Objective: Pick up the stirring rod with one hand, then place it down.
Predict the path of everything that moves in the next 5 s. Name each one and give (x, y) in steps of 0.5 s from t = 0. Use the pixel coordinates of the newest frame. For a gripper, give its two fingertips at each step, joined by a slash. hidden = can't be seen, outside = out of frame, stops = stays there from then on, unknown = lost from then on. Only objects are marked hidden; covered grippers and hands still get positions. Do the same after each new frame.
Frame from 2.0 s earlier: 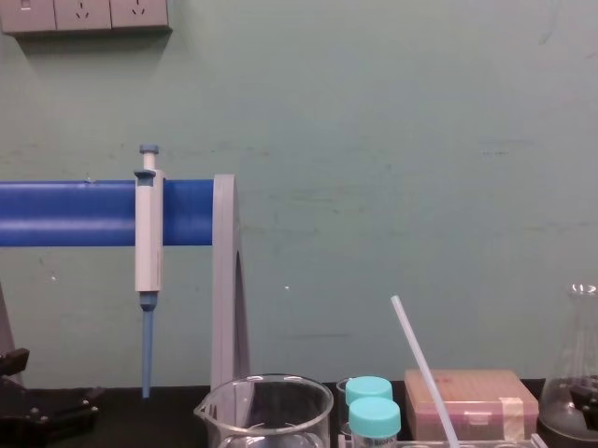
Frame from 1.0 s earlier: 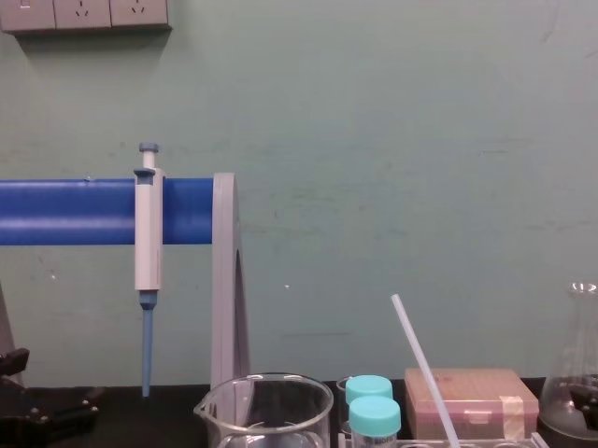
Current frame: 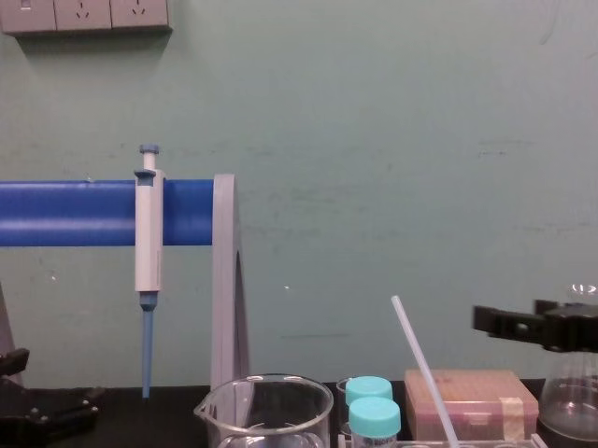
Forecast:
white stirring rod: (446, 423) (446, 423) (446, 423) (446, 423) (446, 423) (448, 419) (451, 414) (460, 370) (472, 298) (526, 238) (591, 198)
right black gripper: (477, 318)/(537, 310) (406, 332)/(462, 321) (374, 348)/(430, 335) (376, 356)/(432, 341) (378, 355)/(427, 342) (389, 349)/(422, 340) (399, 343)/(416, 338) (416, 299)/(427, 296) (437, 230)/(448, 226) (498, 171)/(508, 167) (566, 131)/(577, 128)

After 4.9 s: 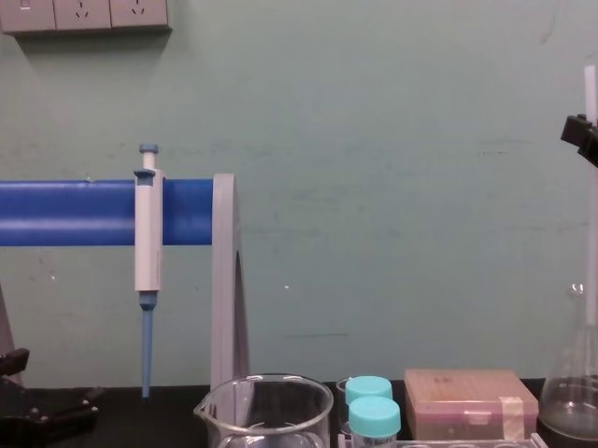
white stirring rod: (591, 196) (589, 205) (587, 210) (586, 212) (585, 212) (586, 213) (587, 211) (588, 213) (578, 218) (538, 248) (481, 293)
right black gripper: (567, 129)/(578, 126) (562, 137)/(574, 135) (559, 143)/(570, 140) (557, 145)/(569, 142) (557, 145)/(568, 142) (558, 145)/(569, 143) (559, 144)/(570, 141) (560, 145)/(571, 143) (551, 149)/(563, 146) (510, 176)/(521, 173) (450, 220)/(461, 216)

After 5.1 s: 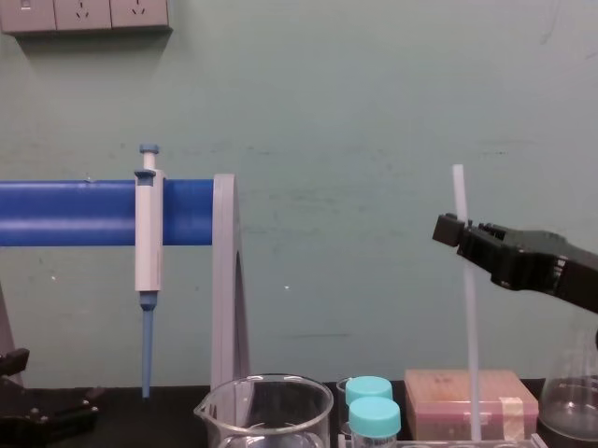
white stirring rod: (470, 302) (459, 326) (456, 357) (457, 383) (456, 405) (450, 408) (444, 411) (442, 419) stops
right black gripper: (438, 229)/(448, 225) (428, 248)/(438, 245) (425, 278)/(435, 274) (423, 305)/(432, 300) (420, 326)/(431, 321) (416, 330)/(433, 322) (411, 333)/(435, 322) (400, 338)/(444, 319) (455, 340)/(501, 323) (526, 341)/(570, 330) (553, 351)/(596, 341)

